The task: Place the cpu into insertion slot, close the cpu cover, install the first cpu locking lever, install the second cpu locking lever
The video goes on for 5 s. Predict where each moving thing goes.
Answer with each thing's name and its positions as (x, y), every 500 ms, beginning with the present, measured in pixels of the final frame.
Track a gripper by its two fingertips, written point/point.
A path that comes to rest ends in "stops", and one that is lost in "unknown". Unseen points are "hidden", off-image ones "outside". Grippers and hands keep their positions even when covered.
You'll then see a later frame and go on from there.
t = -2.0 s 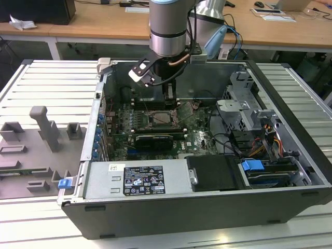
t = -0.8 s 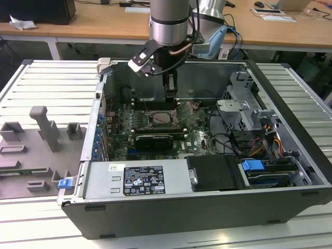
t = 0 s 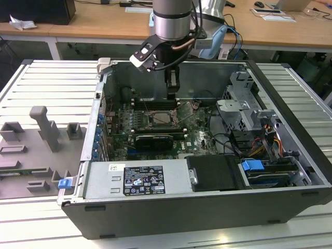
gripper: (171, 100)/(171, 100) (173, 100)/(173, 100) (175, 100)/(175, 100) (177, 100)/(177, 100) (178, 100)/(178, 100) (179, 100)/(179, 100) (181, 100)/(181, 100) (184, 100)/(184, 100) (187, 100)/(187, 100) (188, 103)/(188, 103) (190, 104)/(190, 104)

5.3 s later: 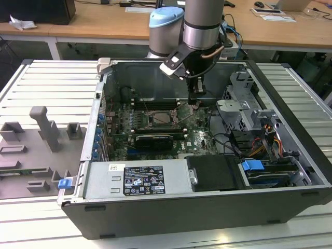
metal CPU socket cover: (184, 112) (184, 112) (184, 112) (184, 112) (184, 112) (184, 112) (184, 112) (182, 111) (181, 111) (177, 110) (171, 112)
gripper: (192, 105)/(192, 105) (194, 105)/(194, 105) (196, 106)/(196, 106) (199, 107)/(199, 107) (199, 108)/(199, 108) (197, 109)/(197, 109) (197, 109)/(197, 108) (196, 108)/(196, 108) (193, 108)/(193, 108) (188, 108)/(188, 108) (181, 108)/(181, 108)

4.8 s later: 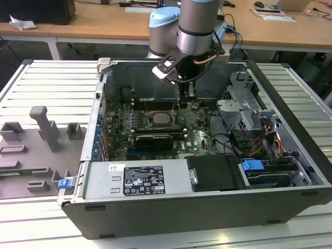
metal CPU socket cover: (174, 110) (166, 116) (162, 118) stops
gripper: (183, 108)/(183, 108) (177, 109)/(177, 109) (172, 109)/(172, 109) (169, 110)/(169, 110) (166, 110)/(166, 110) (165, 110)/(165, 110) (164, 110)/(164, 110) (164, 110)/(164, 110) (164, 108)/(164, 108) (164, 107)/(164, 107) (165, 105)/(165, 105)

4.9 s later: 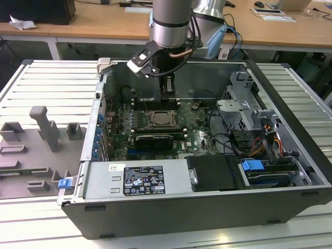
gripper: (164, 106)/(164, 106) (165, 103)/(165, 102) (165, 100)/(165, 100) stops

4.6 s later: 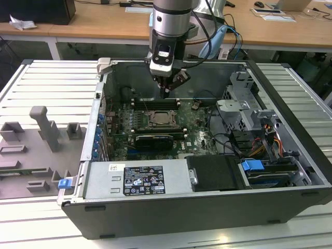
gripper: (164, 99)/(164, 99) (164, 99)/(164, 99) (164, 99)/(164, 99) (164, 99)/(164, 99) (164, 99)/(164, 99) (164, 99)/(164, 99) (164, 99)/(164, 99) (159, 99)/(159, 99) (159, 100)/(158, 100) (154, 100)/(153, 100) (147, 101)/(147, 101)

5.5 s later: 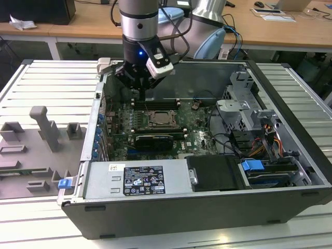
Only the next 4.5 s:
wire CPU locking lever: (145, 104) (145, 104) (145, 104) (145, 104) (145, 104) (146, 104) (147, 104) (148, 103) (154, 105) (158, 106)
gripper: (143, 101)/(142, 101) (138, 102)/(138, 102) (137, 102)/(137, 102) (137, 101)/(137, 101) (137, 99)/(137, 99) (138, 98)/(138, 98) (141, 98)/(141, 98) (146, 98)/(145, 98) (153, 98)/(153, 98) (157, 99)/(157, 99)

